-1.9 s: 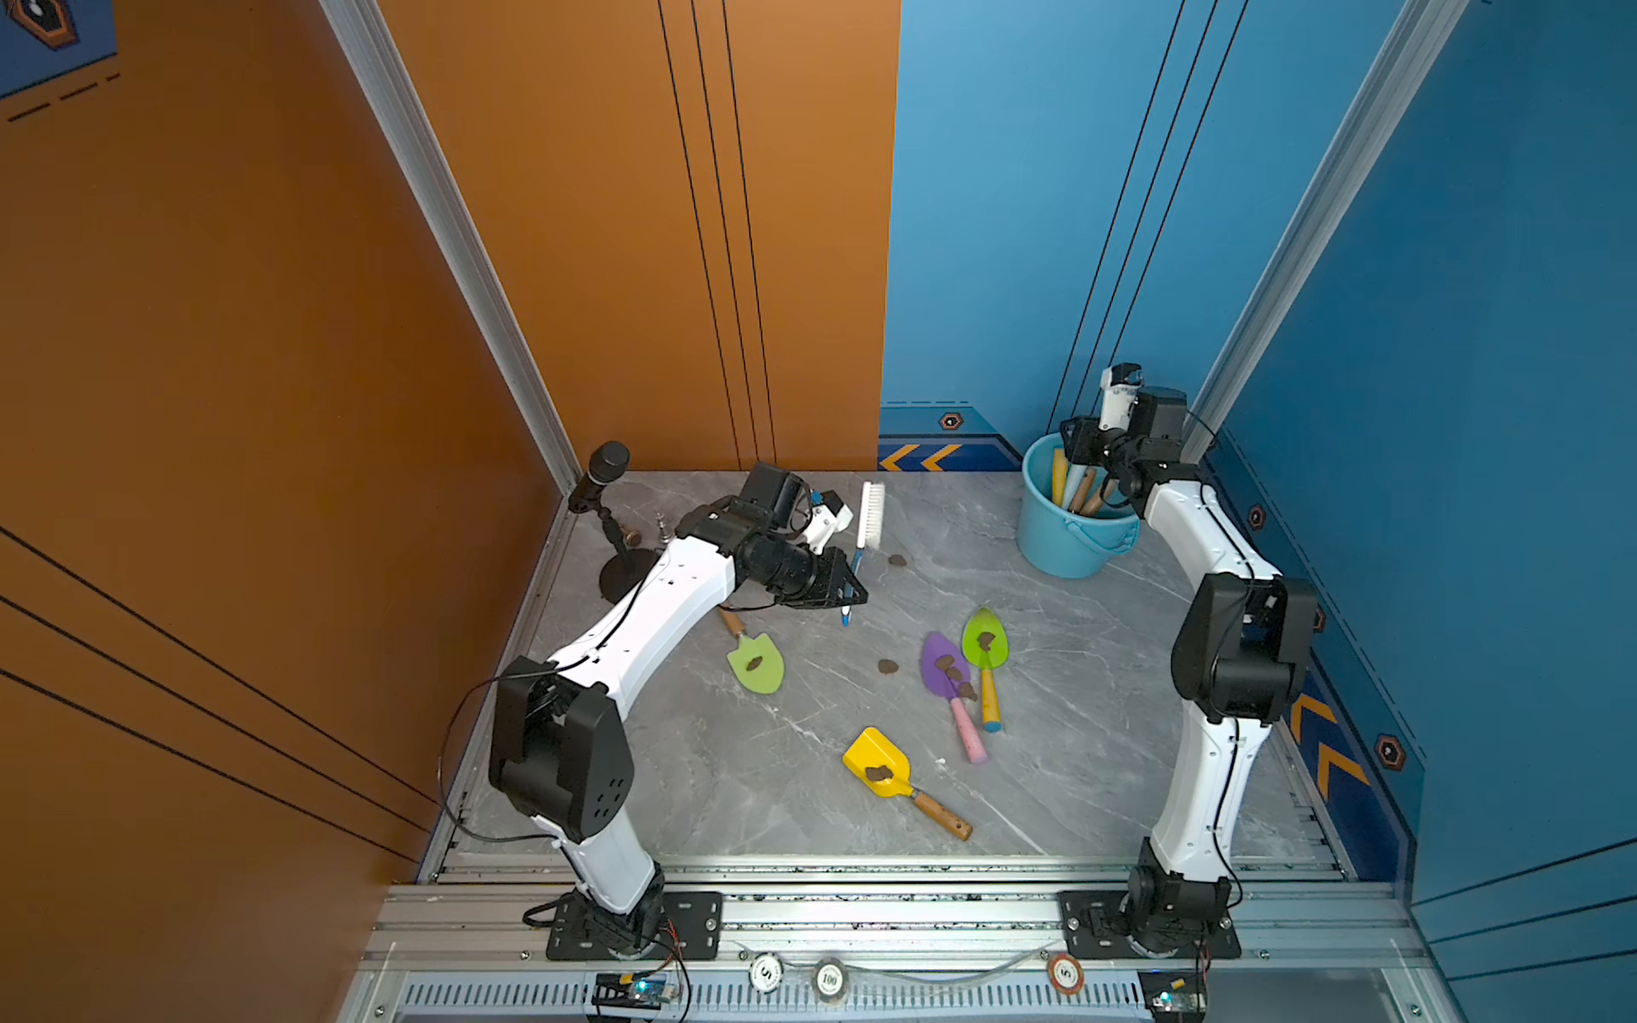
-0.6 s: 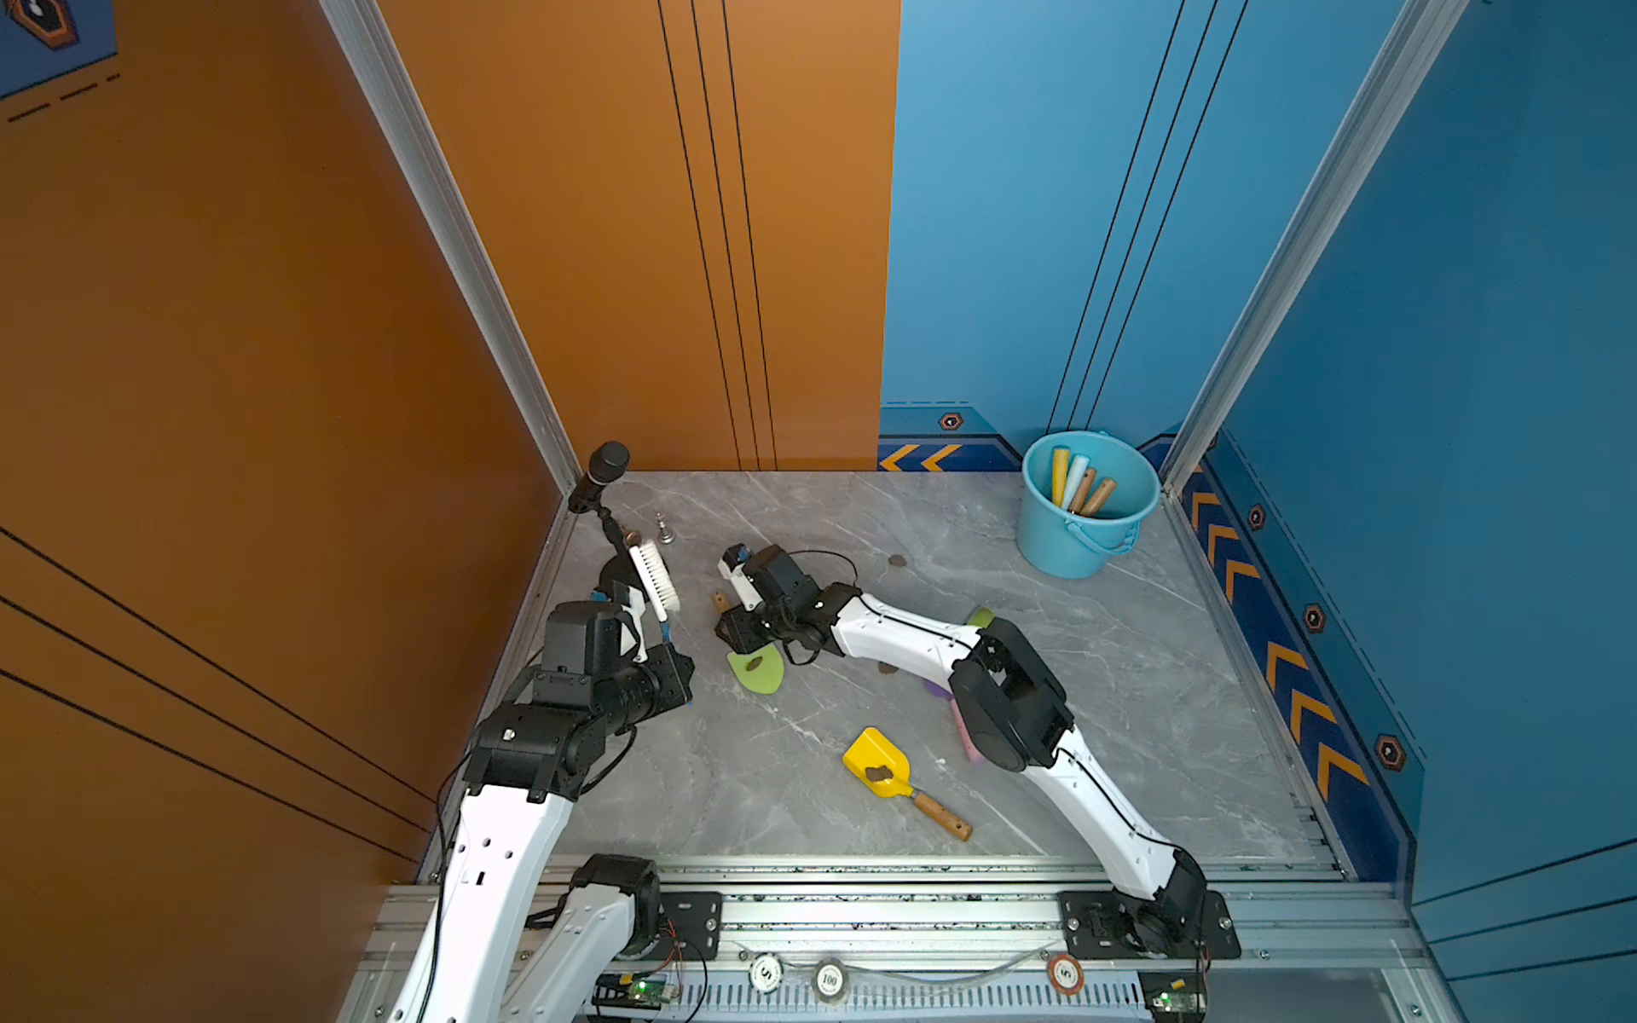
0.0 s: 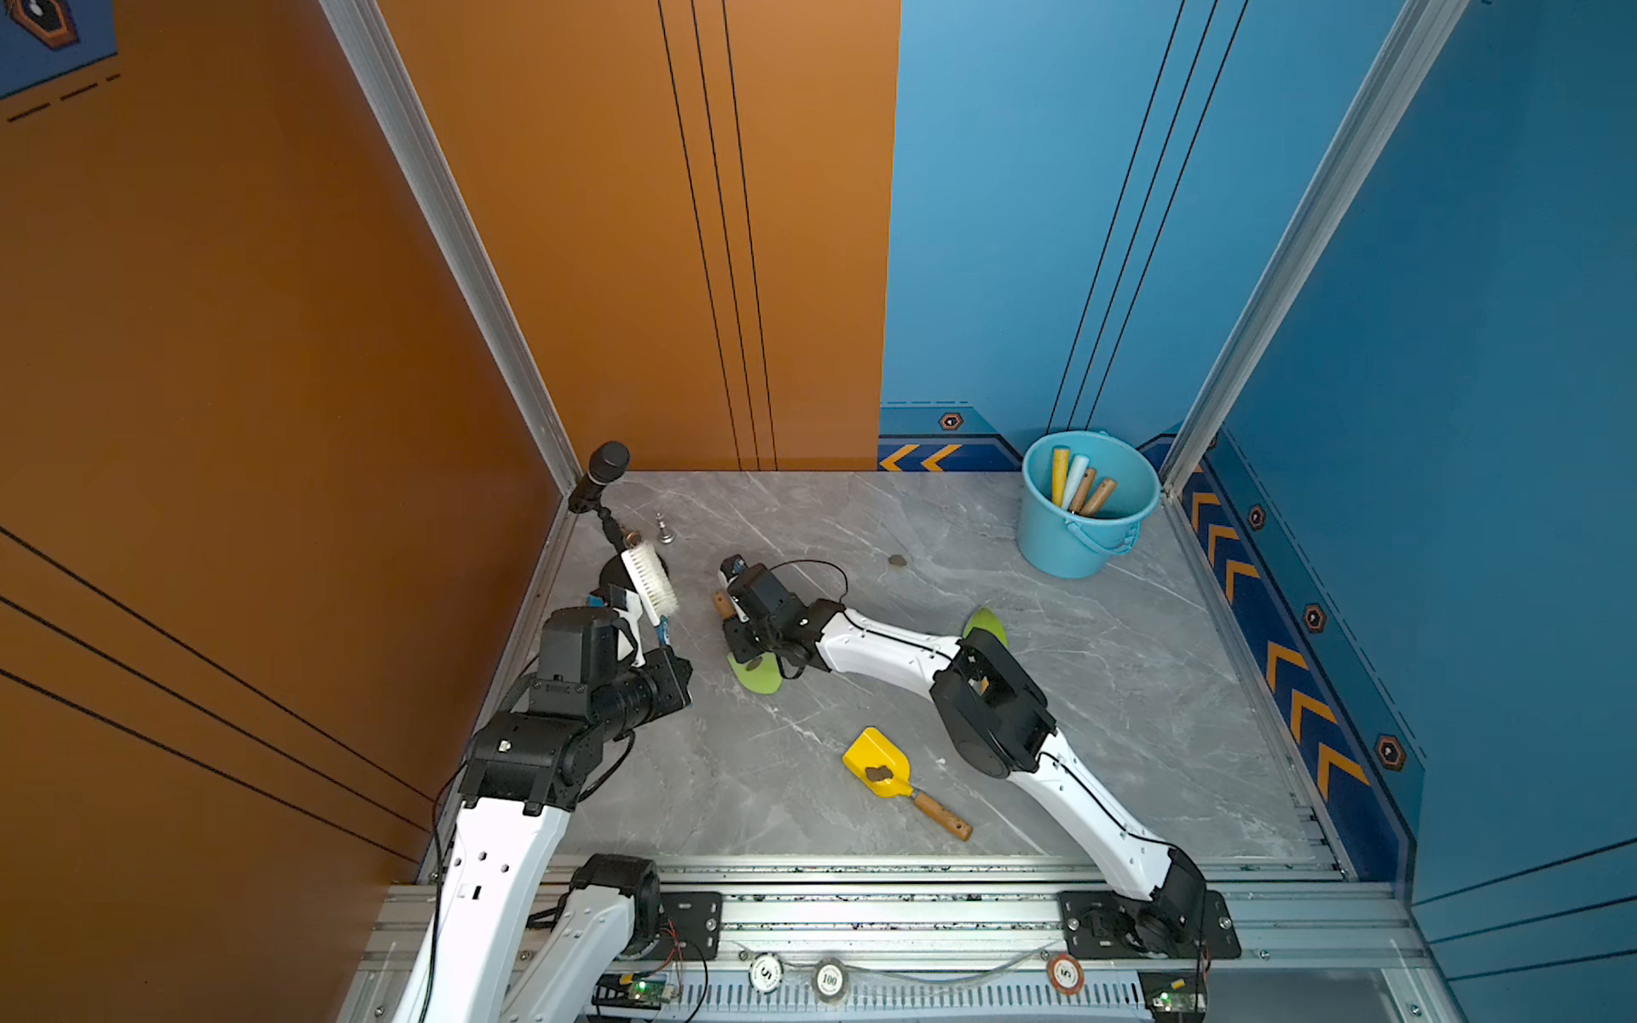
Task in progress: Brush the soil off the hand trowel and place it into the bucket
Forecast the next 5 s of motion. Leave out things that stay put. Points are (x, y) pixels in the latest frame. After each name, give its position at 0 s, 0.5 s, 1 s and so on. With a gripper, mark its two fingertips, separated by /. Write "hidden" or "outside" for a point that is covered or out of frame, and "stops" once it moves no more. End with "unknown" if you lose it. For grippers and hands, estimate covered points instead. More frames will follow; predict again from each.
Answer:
white brush with blue handle: (655, 604) (657, 609) (670, 603) (683, 598) (694, 594) (698, 596) (747, 608) (852, 597) (888, 605) (905, 606) (912, 591)
light green trowel with wooden handle: (747, 647) (793, 660) (818, 654) (842, 649) (862, 644) (862, 644) (874, 638) (898, 590) (907, 559) (913, 537) (919, 534)
small brown soil clump: (754, 662) hidden hidden hidden (864, 660) (864, 660) (877, 654) (894, 607) (901, 663) (899, 716) (895, 719)
robot's left gripper: (682, 671)/(690, 668) (685, 677)/(693, 673) (704, 666)/(711, 664) (713, 661)/(720, 658) (712, 660)/(719, 658) (714, 661)/(722, 659) (740, 673)/(747, 671) (828, 650)/(835, 652) (855, 662)/(862, 666) (841, 655)/(847, 661) (839, 584)/(843, 591)
robot's right gripper: (726, 632)/(744, 623) (783, 640)/(794, 636) (846, 625)/(870, 624) (835, 588)/(862, 588) (826, 600)/(854, 596) (839, 593)/(860, 590) (854, 594)/(866, 593) (886, 509)/(900, 510) (898, 507)/(912, 507) (902, 477)/(916, 478) (901, 499)/(915, 498)

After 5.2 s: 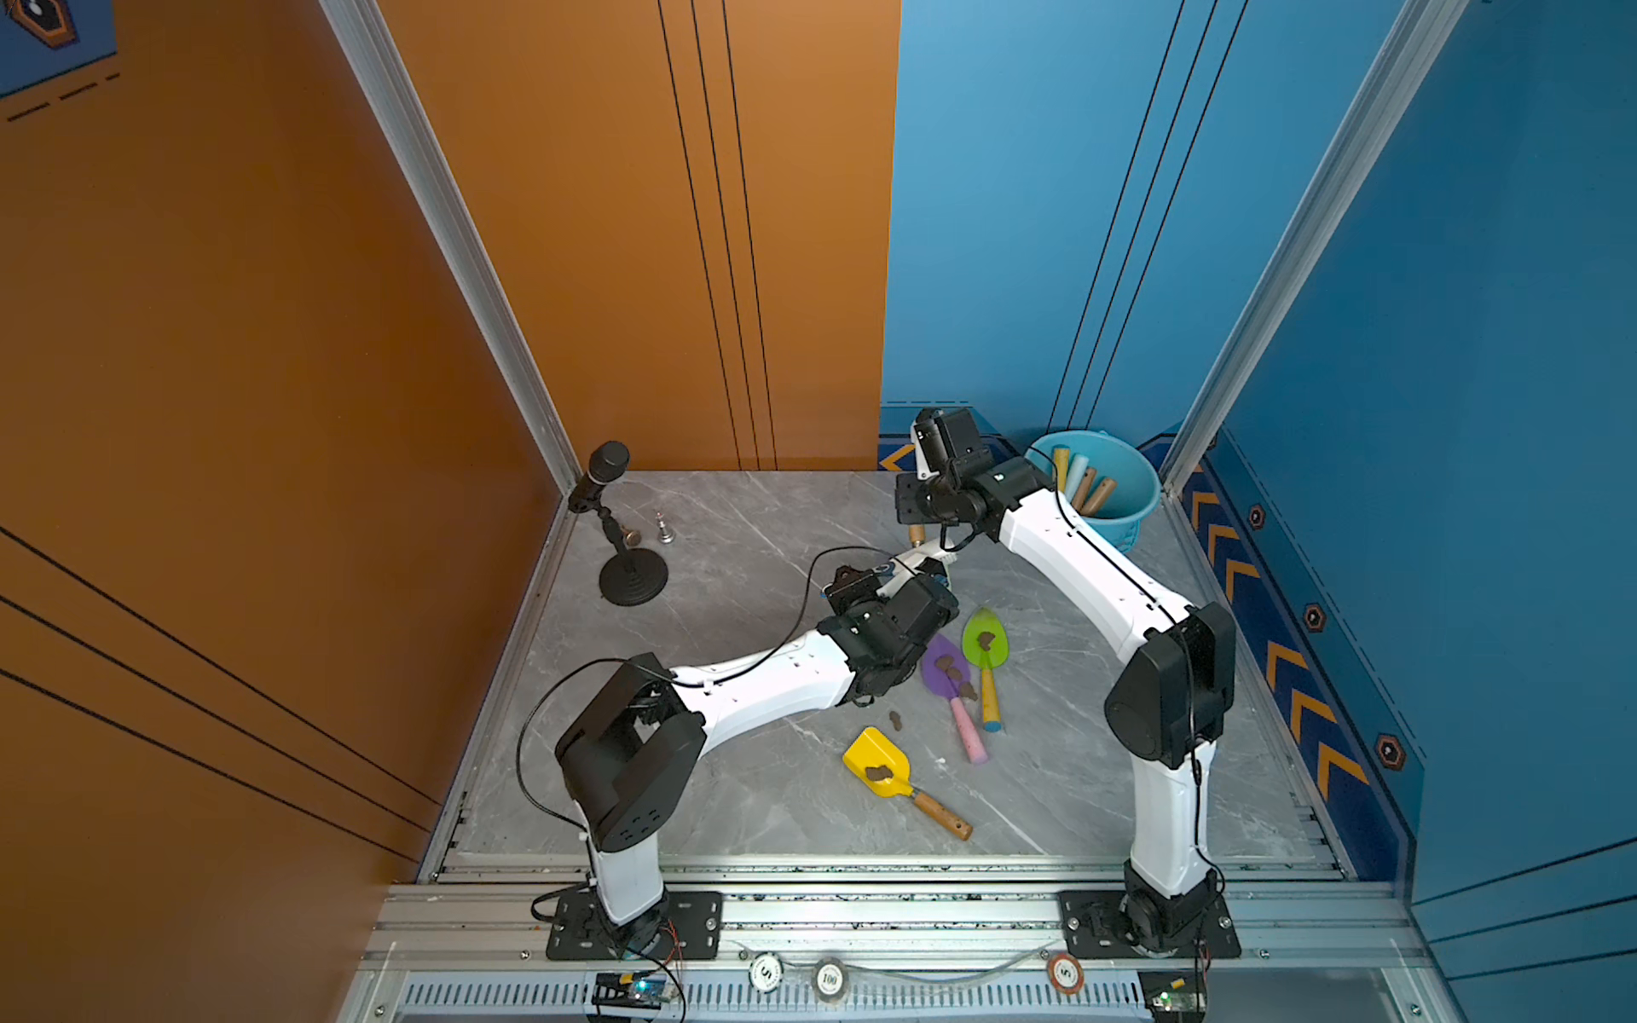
white brush with blue handle: (911, 586) (936, 644) (898, 578) (923, 655) (852, 542) (859, 529) (913, 598) (917, 616) (922, 633) (888, 599) (850, 555)
light green trowel with wooden handle: (921, 537) (944, 555) (939, 555) (946, 532) (931, 519) (913, 460) (923, 468) (933, 466) (943, 464) (1007, 444) (1072, 456)
robot's left gripper: (844, 571)/(846, 576) (867, 624)/(868, 630) (831, 571)/(834, 577) (851, 634)/(852, 641) (818, 595)/(825, 599) (849, 589)/(855, 590) (887, 655)/(893, 658) (840, 588)/(846, 589) (902, 659)/(907, 661) (859, 647)/(865, 649) (834, 603)/(841, 603)
robot's right gripper: (902, 499)/(916, 499) (929, 495)/(943, 496) (920, 497)/(934, 498) (938, 465)/(952, 466) (915, 450)/(927, 448) (902, 394)/(911, 386) (895, 399)/(904, 391) (892, 401)/(901, 393) (894, 397)/(903, 389) (1009, 354)/(1023, 351) (1080, 389)/(1094, 389)

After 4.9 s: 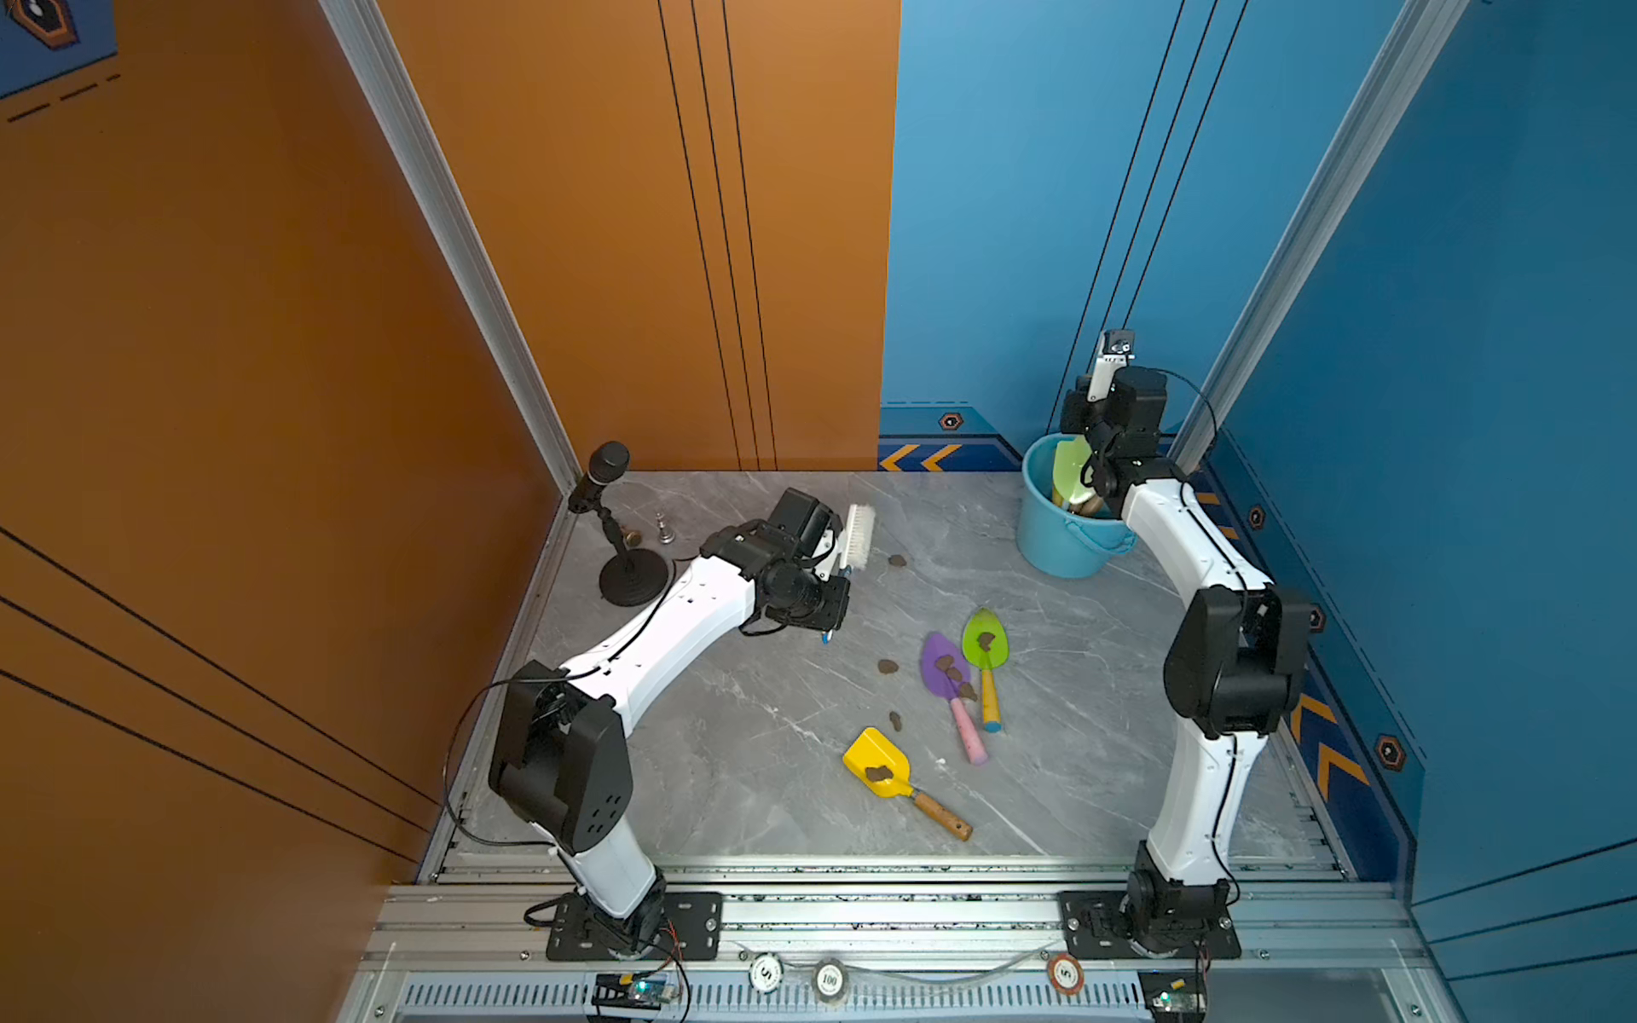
white brush with blue handle: (849, 560) (854, 537) (846, 548) (844, 564) (875, 599) (863, 643) (864, 645) (862, 640) (864, 624) (884, 566) (898, 531)
light green trowel with wooden handle: (1074, 453) (1064, 471) (1068, 482) stops
robot's left gripper: (834, 615)/(841, 616) (844, 587)/(851, 588) (834, 590)/(841, 590) (832, 626)/(839, 627) (849, 643)/(858, 645) (847, 642)/(854, 644) (852, 635)/(859, 637) (849, 629)/(857, 631) (844, 625)/(852, 628) (878, 556)/(885, 560) (892, 511)/(900, 515)
robot's right gripper: (1081, 379)/(1096, 379) (1070, 414)/(1087, 415) (1074, 416)/(1101, 421) (998, 564)/(1028, 570) (979, 680)/(1018, 686) (978, 714)/(1015, 720) (1036, 707)/(1074, 722) (1062, 625)/(1095, 642) (1028, 573)/(1059, 590) (940, 540)/(954, 568) (932, 484)/(922, 519)

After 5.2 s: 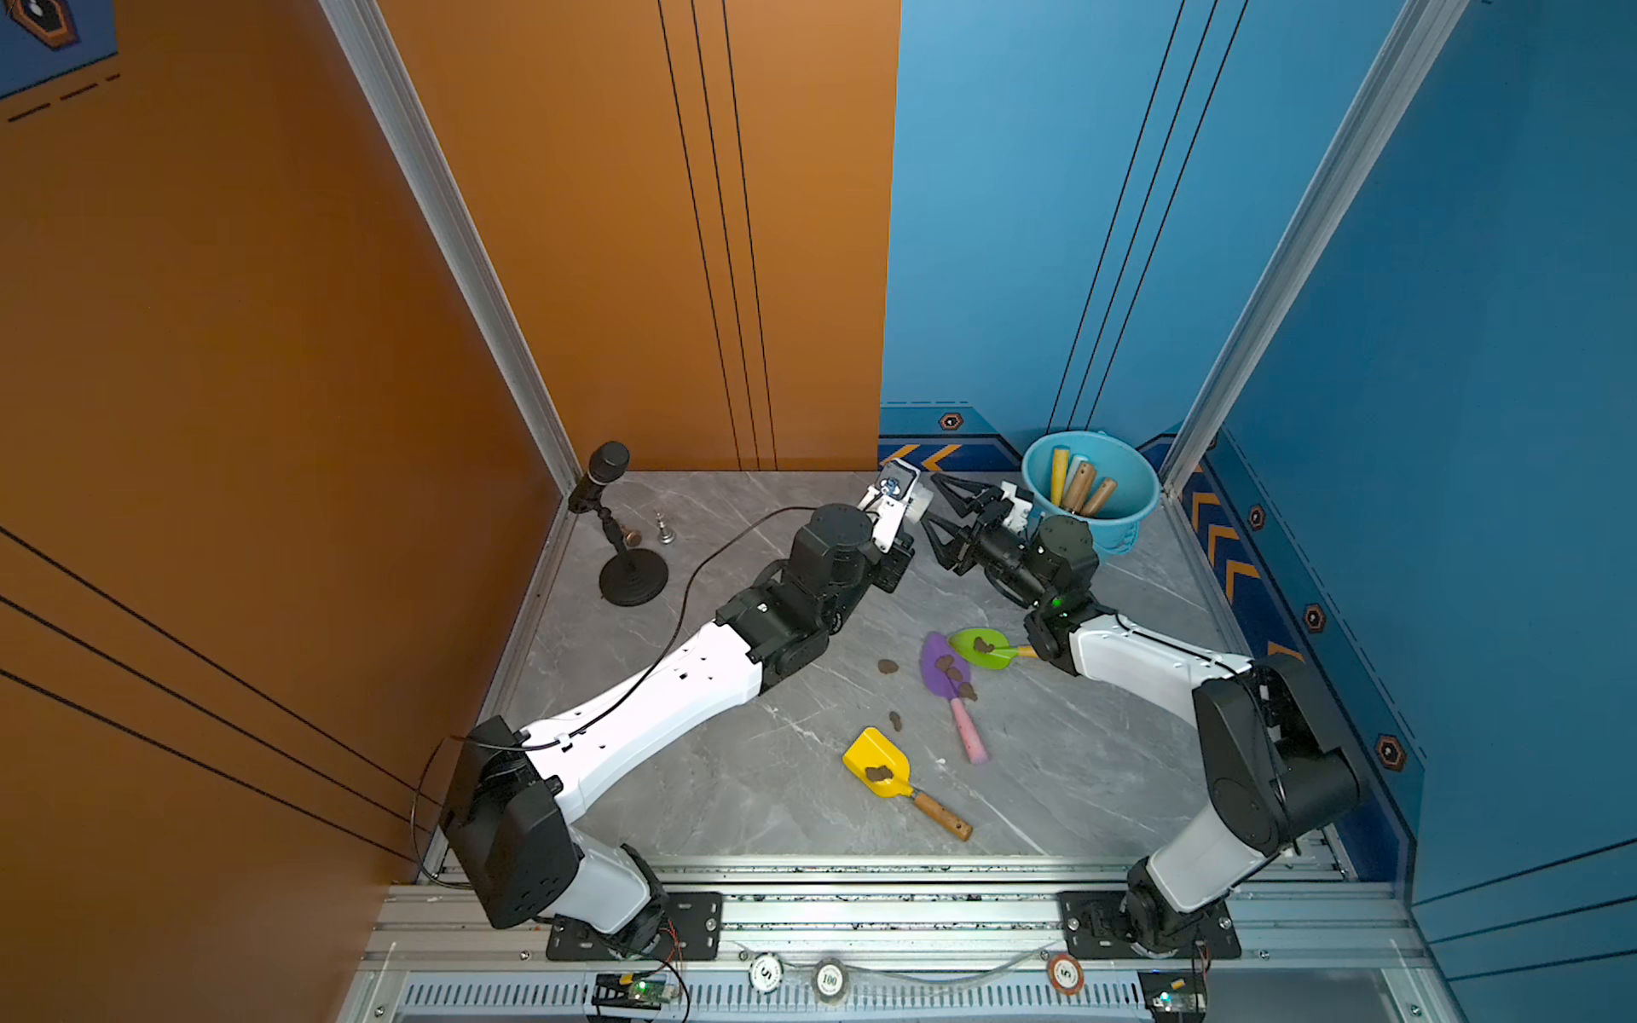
white brush with blue handle: (903, 517) (916, 527) (923, 532) (947, 494) (939, 482) (937, 477) (925, 471) (890, 477) (896, 488) stops
robot's left gripper: (893, 505)/(902, 510) (903, 507)/(911, 512) (905, 520)/(921, 531) (848, 517)/(875, 518) (901, 545)/(922, 545) (934, 552)/(942, 552) (915, 540)/(925, 541) (885, 545)/(898, 547) (885, 561)/(898, 565) (877, 562)/(891, 565) (868, 562)/(881, 566)
robot's right gripper: (932, 478)/(919, 514) (924, 481)/(907, 516) (929, 475)/(920, 492) (956, 451)/(953, 463) (927, 439)/(922, 447) (930, 435)/(924, 442) (987, 450)/(985, 470) (1054, 613)/(1073, 642) (1050, 635)/(1068, 664) (1046, 625)/(1060, 654) (1051, 632)/(1058, 645)

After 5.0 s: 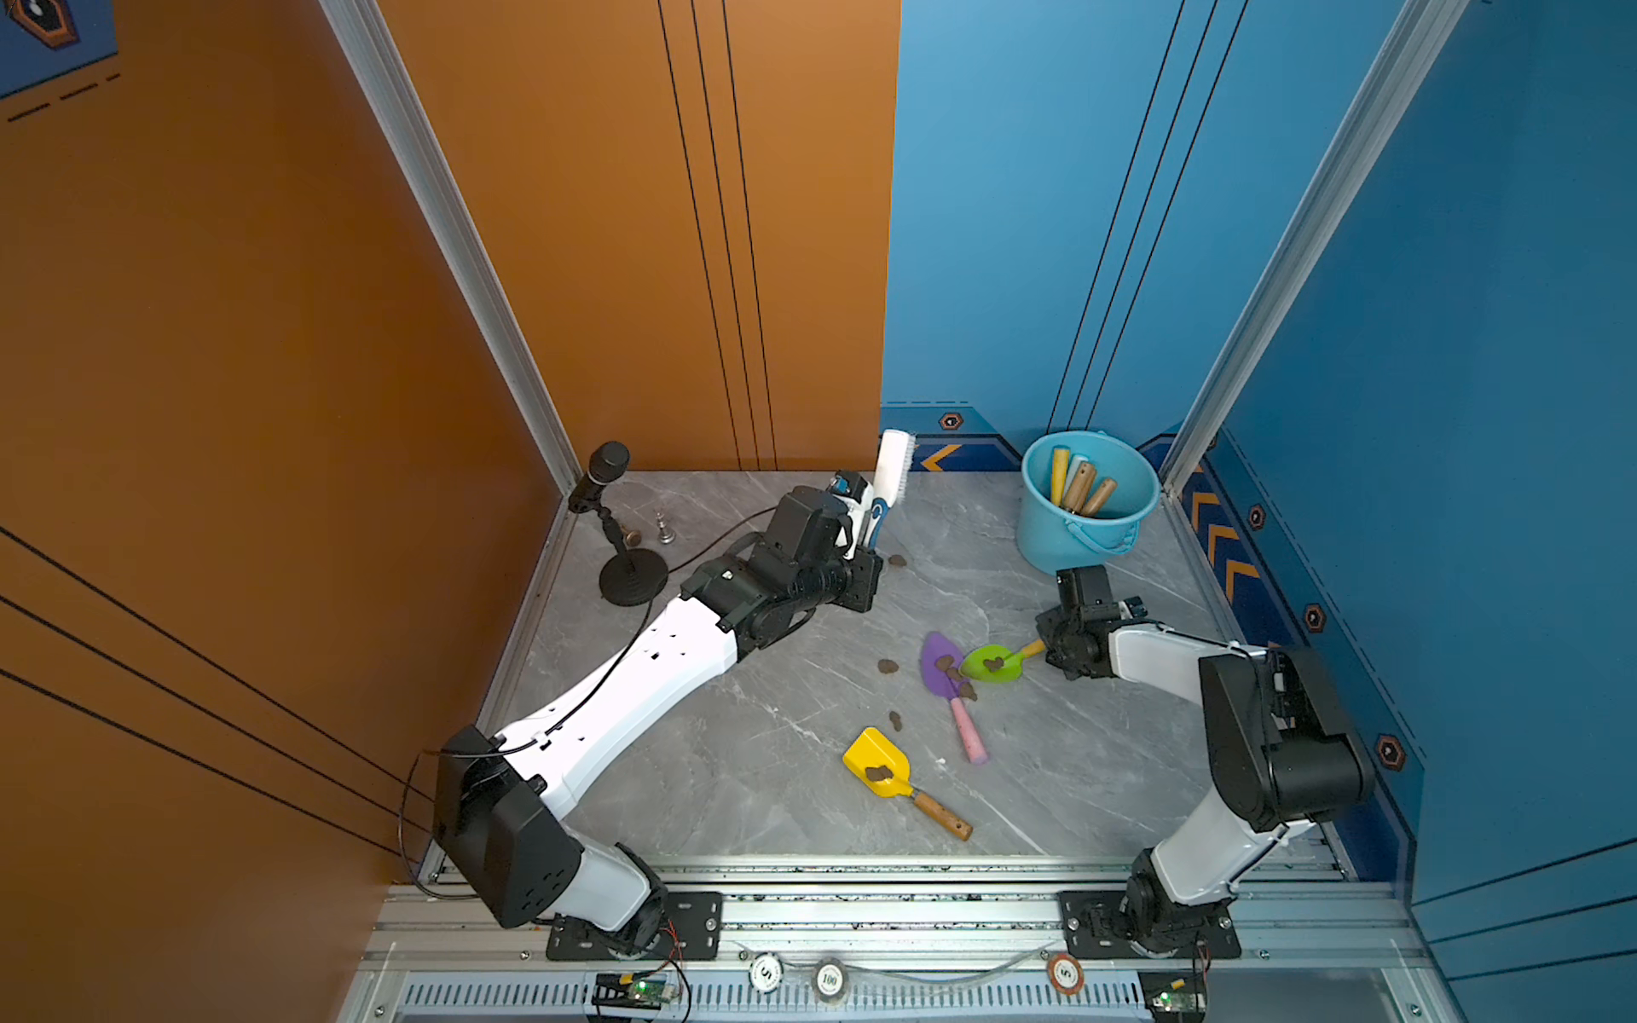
white brush with blue handle: (885, 494) (857, 522) (885, 593) (893, 616) (890, 650) (883, 601) (870, 626) (826, 524) (864, 537) (893, 581) (865, 545)
green trowel with yellow handle: (1015, 655) (992, 611) (929, 578) (916, 570) (918, 560) (916, 565) (920, 544) (923, 498) (911, 496) (917, 470) (912, 457)
small brown soil clump: (992, 662) (977, 624) (918, 604) hidden (867, 609) hidden (864, 604) stops
robot's left gripper: (868, 562)/(881, 566) (826, 586)/(839, 593) (820, 639)/(831, 650) (827, 644)/(834, 656) (821, 671)/(828, 683) (825, 632)/(832, 643) (824, 684)/(833, 694) (815, 590)/(825, 589) (849, 610)/(855, 609) (875, 656)/(880, 654) (849, 610)/(853, 608)
robot's right gripper: (1051, 632)/(1058, 645) (1021, 566)/(1032, 575) (934, 524)/(946, 528) (913, 531)/(925, 533) (923, 510)/(935, 513) (915, 517)/(927, 519) (927, 496)/(939, 498) (923, 447)/(930, 441) (903, 444)/(906, 436) (909, 413)/(911, 403) (899, 413)/(899, 403)

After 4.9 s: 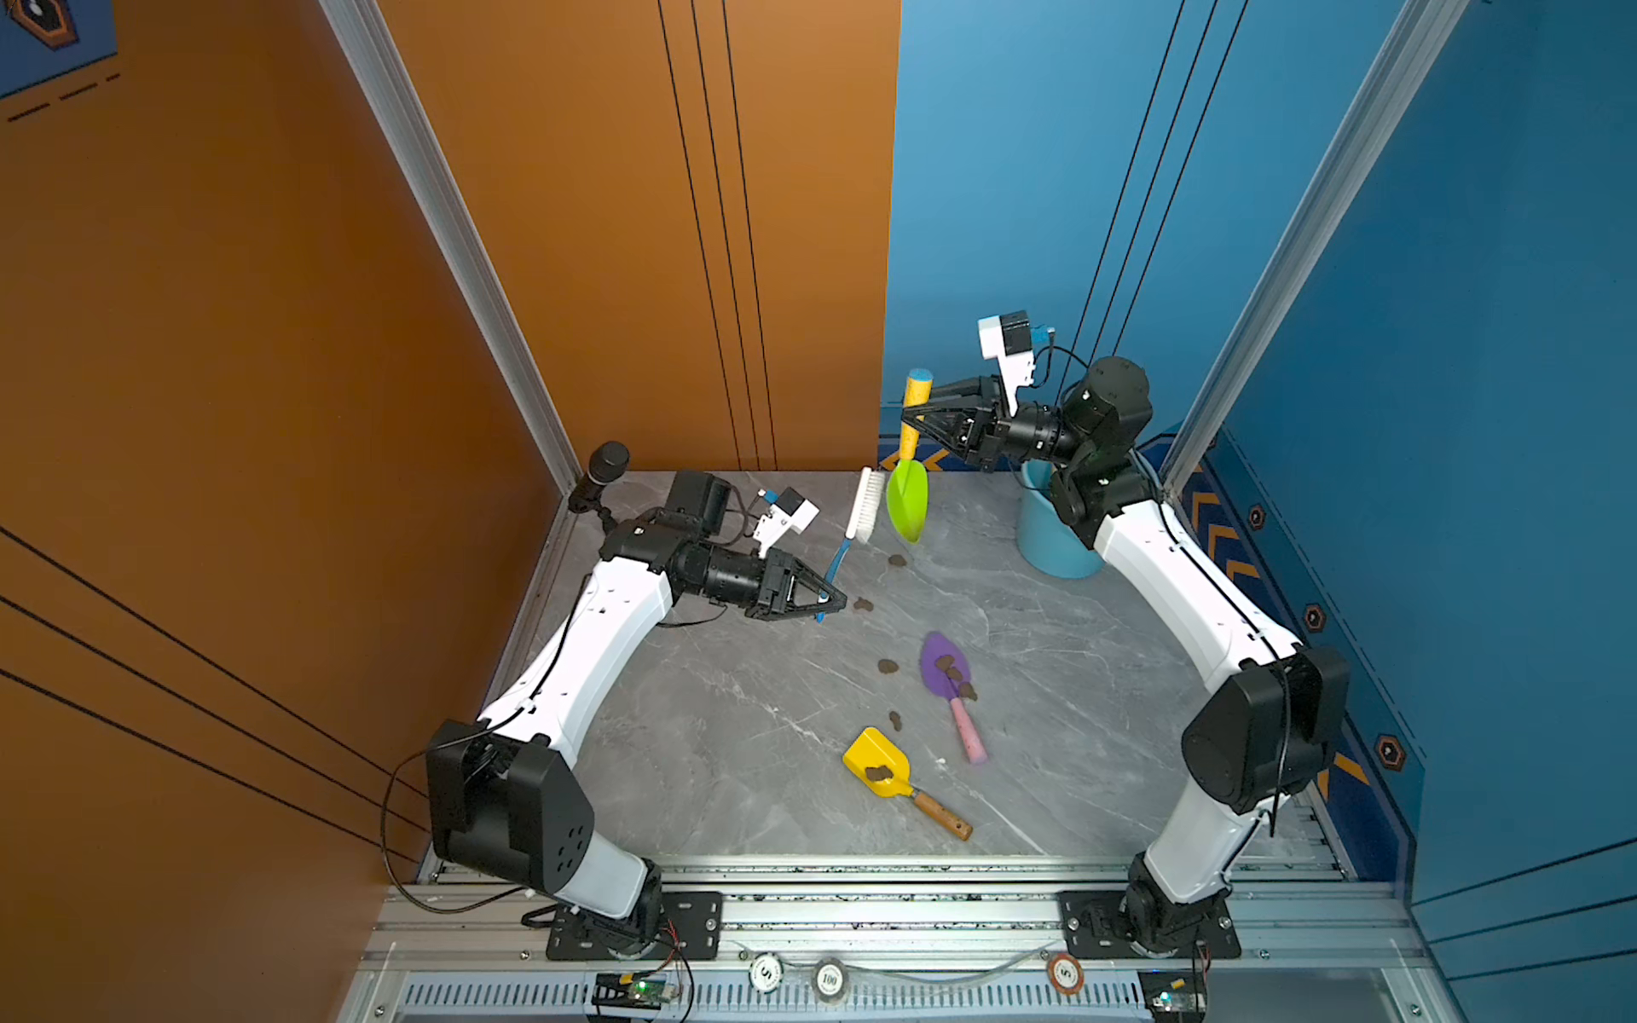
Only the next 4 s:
white brush with blue handle: (854, 532) (905, 598) (881, 558) (857, 517) (867, 506) (853, 519) (830, 546) (852, 565) (854, 572)
green trowel with yellow handle: (911, 465) (916, 425) (1005, 425) (1095, 425) (1066, 475) (1053, 488) stops
robot's left gripper: (841, 606)/(845, 604) (877, 666)/(883, 664) (854, 629)/(864, 630) (844, 580)/(855, 581) (853, 565)/(864, 567) (831, 575)/(843, 577) (811, 614)/(823, 617) (828, 632)/(840, 636) (828, 639)/(840, 643)
robot's right gripper: (904, 412)/(905, 402) (915, 369)/(917, 357) (990, 358)/(1003, 357) (1100, 371)/(1115, 372) (1059, 444)/(1080, 445) (1021, 432)/(1053, 432) (939, 649)/(976, 642) (950, 742)/(990, 737) (997, 726)/(1038, 733)

